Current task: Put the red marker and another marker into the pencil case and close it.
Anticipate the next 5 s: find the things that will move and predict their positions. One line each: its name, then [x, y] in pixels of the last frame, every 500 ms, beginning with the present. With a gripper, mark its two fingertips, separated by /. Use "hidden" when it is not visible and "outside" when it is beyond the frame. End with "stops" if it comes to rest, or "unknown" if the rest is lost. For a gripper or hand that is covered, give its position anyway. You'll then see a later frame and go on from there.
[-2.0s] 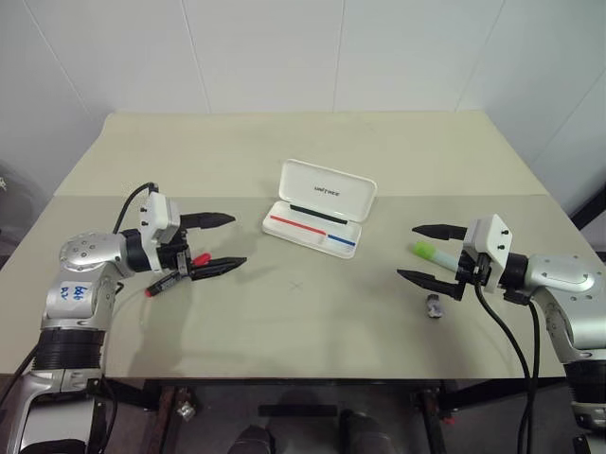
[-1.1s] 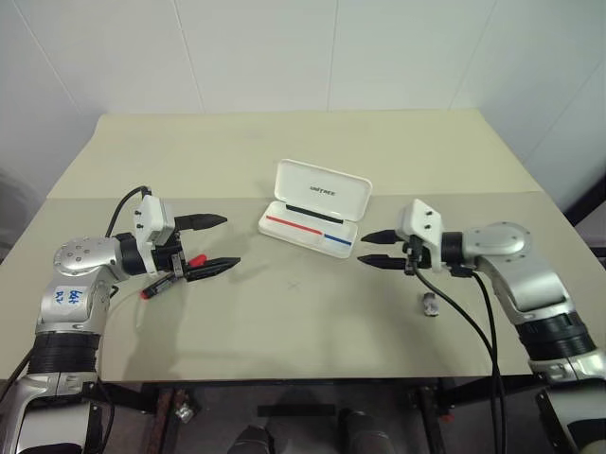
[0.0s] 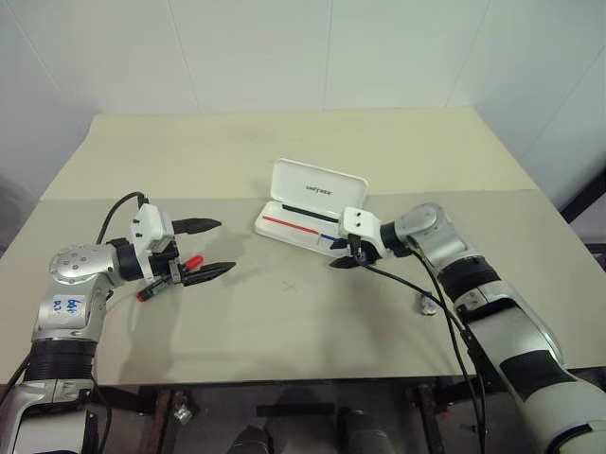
white pencil case: [315, 208] [307, 212] [313, 233] [324, 258] stops
left gripper: [222, 223]/[236, 264] [220, 220]/[235, 260] [216, 223]/[231, 264] [214, 230]/[230, 270] [217, 230]/[232, 270] [216, 232]/[231, 273] [210, 239]/[226, 280] [184, 252]/[204, 286] [157, 266]/[181, 292] [170, 268]/[189, 289] [180, 271]/[188, 278]
right gripper: [329, 248]/[329, 265] [333, 252]/[332, 260] [346, 273]/[346, 281] [362, 298]/[362, 307] [360, 297]/[362, 306] [359, 285]/[364, 306] [364, 256]/[369, 301] [383, 241]/[381, 287] [391, 231]/[384, 275] stops

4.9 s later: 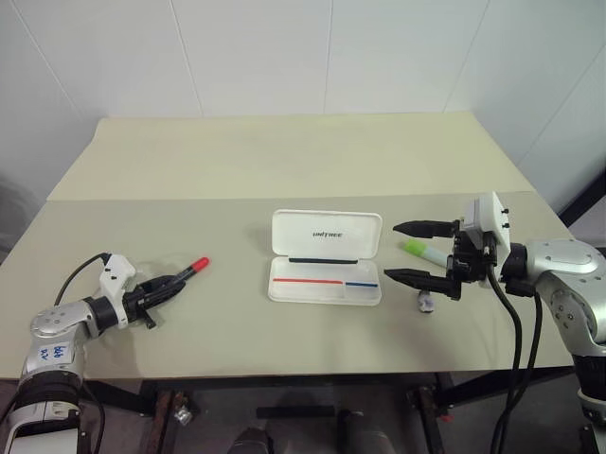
black marker with red cap: [176, 280] [187, 253] [260, 257] [314, 267] [323, 271] [324, 271] [324, 266] stops
highlighter with green cap: [439, 257] [439, 257] [439, 257] [439, 257] [439, 257] [439, 257] [439, 257] [439, 257] [439, 257] [433, 257] [433, 239]
left gripper: [179, 276]/[186, 283] [187, 249]/[195, 257] [259, 251]/[264, 263] [310, 260]/[314, 275] [321, 263]/[325, 277] [328, 257]/[329, 288] [339, 240]/[338, 286] [260, 221]/[265, 268] [245, 223]/[253, 268] [242, 222]/[251, 269] [251, 222]/[258, 268]
right gripper: [393, 228]/[383, 271] [395, 230]/[385, 272] [402, 237]/[391, 280] [411, 241]/[397, 285] [417, 243]/[398, 288] [419, 243]/[400, 287] [424, 234]/[403, 271] [441, 242]/[424, 270] [439, 245]/[423, 270] [440, 255]/[429, 267] [440, 236]/[428, 247]

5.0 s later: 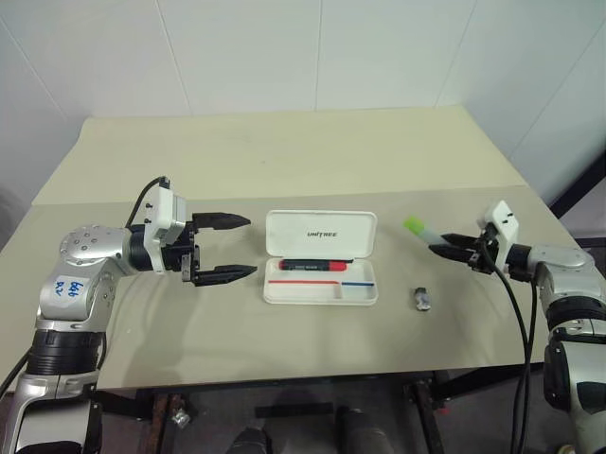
highlighter with green cap: [433, 239] [424, 236] [338, 279] [309, 288] stops
left gripper: [251, 222]/[258, 268] [249, 229]/[254, 273] [242, 240]/[247, 284] [236, 253]/[241, 296] [235, 253]/[241, 295] [235, 252]/[241, 294] [233, 250]/[241, 292] [248, 250]/[255, 293] [274, 253]/[278, 295] [282, 248]/[283, 290] [281, 247]/[282, 290]
right gripper: [440, 236]/[428, 247] [431, 230]/[421, 247] [345, 270]/[340, 289] [312, 279]/[311, 297] [313, 279]/[312, 297] [312, 279]/[311, 297] [309, 270]/[311, 306] [323, 253]/[320, 296] [429, 246]/[397, 270] [471, 292]/[427, 298] [454, 292]/[423, 298]

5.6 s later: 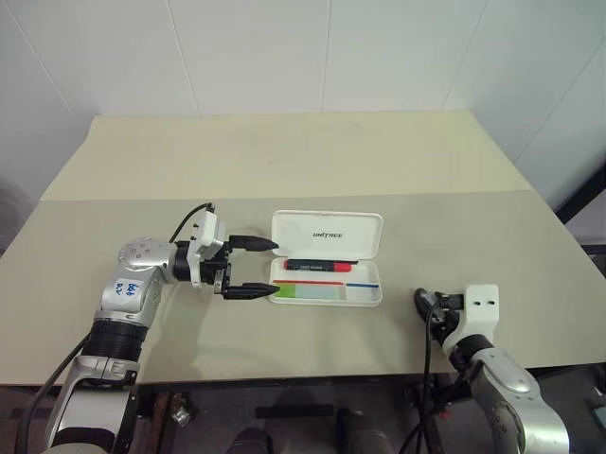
small grey and white eraser: [426, 300] [442, 271] [394, 262] [370, 281] [368, 285] [367, 290] stops
left gripper: [279, 246]/[280, 288] [275, 244]/[277, 287] [266, 249]/[267, 293] [265, 261]/[267, 306] [267, 261]/[269, 306] [268, 259]/[270, 305] [268, 258]/[270, 303] [264, 242]/[270, 286] [255, 245]/[258, 259] [237, 216]/[239, 221] [269, 205]/[271, 209]
right gripper: [434, 292]/[418, 299] [446, 263]/[432, 270] [390, 255]/[382, 267] [364, 274]/[359, 288] [360, 279]/[357, 293] [357, 283]/[355, 298] [355, 267]/[353, 302] [383, 242]/[375, 282] [432, 228]/[411, 264] [431, 223]/[410, 258] [426, 225]/[405, 260]

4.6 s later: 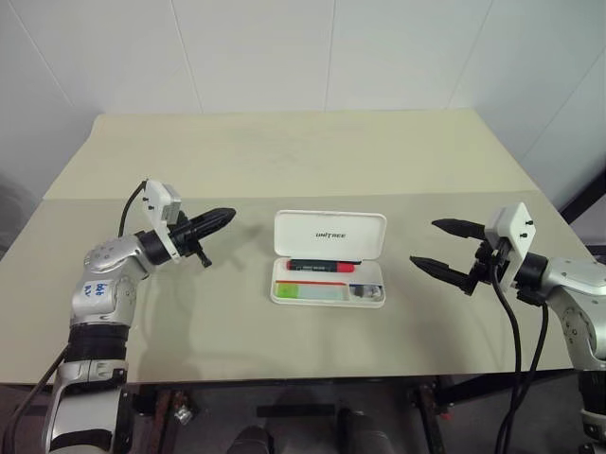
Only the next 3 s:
white pencil case: [328, 257] [330, 258] [330, 267] [330, 281] stops
left gripper: [234, 210]/[236, 213] [277, 204]/[279, 208] [287, 226]/[287, 230] [297, 279]/[297, 282] [293, 274]/[295, 281] [251, 249]/[262, 273] [218, 226]/[236, 262]
right gripper: [431, 222]/[410, 257] [424, 225]/[403, 260] [423, 225]/[401, 260] [421, 230]/[400, 264] [418, 236]/[395, 269] [414, 234]/[394, 268] [413, 234]/[395, 269]

